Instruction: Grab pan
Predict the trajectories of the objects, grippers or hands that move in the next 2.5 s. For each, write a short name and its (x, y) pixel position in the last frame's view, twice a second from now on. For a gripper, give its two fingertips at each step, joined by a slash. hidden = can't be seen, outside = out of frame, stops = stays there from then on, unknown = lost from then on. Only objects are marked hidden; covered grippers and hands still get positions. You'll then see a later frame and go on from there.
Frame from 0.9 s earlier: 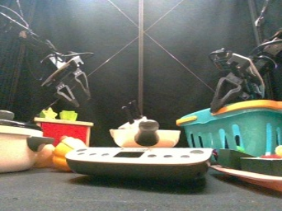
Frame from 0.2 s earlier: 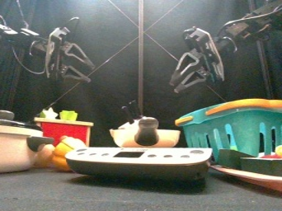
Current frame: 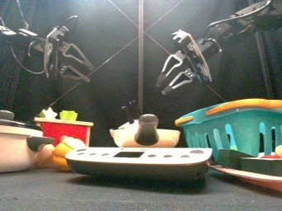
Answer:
robot's left gripper: (86, 76)/(88, 62) (81, 78)/(80, 65) (81, 76)/(80, 63) (79, 78)/(78, 65) (78, 81)/(78, 68) (77, 82)/(78, 70)
robot's right gripper: (156, 80)/(166, 93) (149, 92)/(164, 105) (147, 95)/(163, 104) (156, 115)/(170, 122) (156, 133)/(169, 138) (161, 133)/(165, 135)

